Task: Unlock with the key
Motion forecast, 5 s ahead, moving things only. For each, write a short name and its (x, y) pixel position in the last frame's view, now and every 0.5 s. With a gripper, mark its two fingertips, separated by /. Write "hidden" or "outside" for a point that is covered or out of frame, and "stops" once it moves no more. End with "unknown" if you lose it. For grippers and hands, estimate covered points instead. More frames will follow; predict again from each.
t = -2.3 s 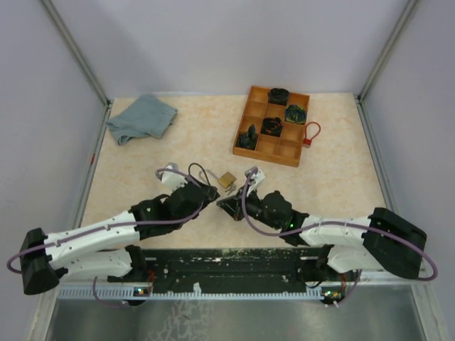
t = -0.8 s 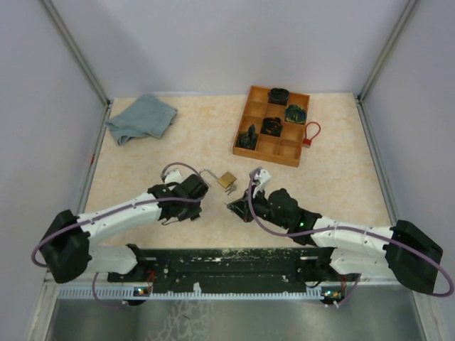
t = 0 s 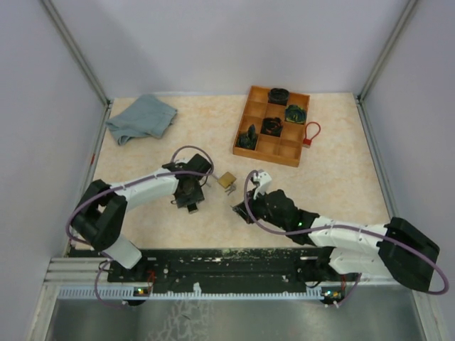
small silver keys: (233, 208) (235, 207) (236, 206) (233, 204) (229, 202) (227, 203) (225, 203) (224, 202) (224, 201) (224, 201) (224, 195)
robot's left gripper: (185, 205)/(197, 201) (180, 200)/(198, 193) (176, 195)/(197, 188) (183, 195)/(203, 189) (202, 191)/(216, 191) (212, 191)/(219, 195) (217, 192)/(222, 196) (218, 192)/(222, 195) (220, 194)/(221, 195) stops
robot's right gripper: (234, 207)/(235, 207) (243, 209)/(243, 209) (237, 203)/(237, 203) (232, 203)/(233, 203) (228, 201)/(229, 200) (226, 201)/(226, 200) (225, 200)/(225, 200) stops

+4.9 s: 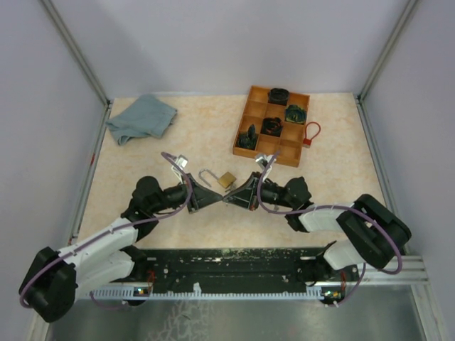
small silver keys: (225, 200) (221, 182) (220, 190) (220, 190) (220, 190) (220, 191) stops
robot's left gripper: (222, 197)/(222, 197) (217, 177)/(217, 177) (216, 185)/(216, 185) (215, 185)/(215, 185) (217, 187)/(217, 187) (216, 188)/(216, 188) stops
robot's right gripper: (223, 198)/(223, 197) (228, 193)/(232, 186) (226, 197)/(231, 187) (218, 192)/(223, 184) (217, 192)/(220, 187) (217, 192)/(220, 187) (217, 191)/(219, 188) (219, 192)/(221, 189) (218, 194)/(224, 185) (217, 194)/(220, 189) (216, 193)/(218, 190)

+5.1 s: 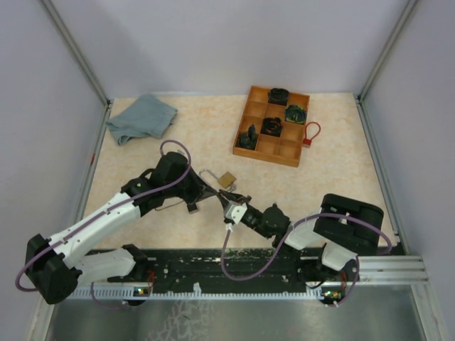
black cable padlock: (188, 197) (188, 197) (188, 197) (188, 197) (188, 197) (189, 195) (191, 192) (199, 178) (205, 175) stops
small silver keys: (219, 195) (218, 195) (221, 195) (225, 200) (228, 204) (228, 206) (225, 207) (218, 205) (216, 204) (215, 201) (215, 200)
robot's left gripper: (216, 191)/(216, 191) (214, 192)/(215, 191) (194, 199)/(209, 188) (182, 208)/(203, 201) (185, 209)/(201, 206) (188, 207)/(199, 204) (192, 201)/(200, 198) (202, 189)/(208, 185) (208, 186)/(214, 182) stops
robot's right gripper: (216, 194)/(218, 190) (217, 193)/(218, 192) (221, 195)/(221, 194) (226, 203)/(227, 202) (228, 203)/(228, 203) (229, 205)/(229, 204) (225, 207)/(225, 207) (217, 204)/(218, 204) (215, 203)/(216, 203) (214, 199)/(215, 199) (215, 198)/(215, 197)

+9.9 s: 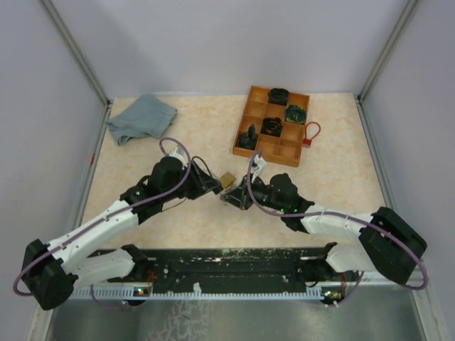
black cable padlock: (207, 175) (205, 180) (198, 189) (190, 199) stops
small silver keys: (223, 197) (221, 196) (230, 203) (240, 209) (244, 212) stops
red cable padlock: (311, 134) (311, 134) (311, 134) (311, 134) (311, 134) (311, 134) (311, 134) (311, 134) (311, 135) (311, 138) (307, 159)
robot's left gripper: (215, 188)/(220, 184) (211, 193)/(217, 190) (198, 195)/(206, 192) (188, 211)/(196, 208) (177, 204)/(199, 196) (161, 177)/(186, 173) (154, 175)/(179, 172) (155, 175)/(178, 171) (157, 175)/(179, 171) (158, 175)/(180, 171) (173, 178)/(192, 176)
robot's right gripper: (221, 195)/(222, 195) (221, 194)/(221, 193) (231, 202)/(231, 202) (239, 206)/(239, 206) (241, 208)/(246, 207) (254, 178)/(266, 178) (305, 143)/(319, 147) (308, 133)/(318, 137) (303, 138)/(314, 141) (304, 143)/(311, 144) (305, 164)/(313, 165)

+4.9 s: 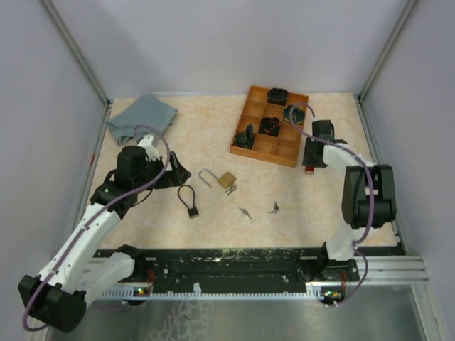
red cable padlock: (311, 159) (280, 160) (228, 173) (218, 177) (209, 180) (208, 188) (212, 204) (213, 210) stops
robot's left gripper: (168, 176)/(189, 173) (192, 187)/(204, 185) (207, 193)/(216, 191) (209, 192)/(217, 189) (205, 189)/(211, 185) (205, 196)/(213, 191) (174, 196)/(190, 187) (172, 197)/(189, 188) (186, 197)/(202, 190) (194, 198)/(209, 193) (199, 200)/(213, 195)
robot's right gripper: (306, 165)/(313, 166) (277, 170)/(285, 169) (231, 186)/(238, 182) (217, 192)/(223, 187) (211, 194)/(217, 189) (211, 200)/(216, 195) (214, 214)/(220, 209) (213, 220)/(223, 212) (236, 213)/(244, 208) (244, 212)/(250, 209) (243, 213)/(248, 210)

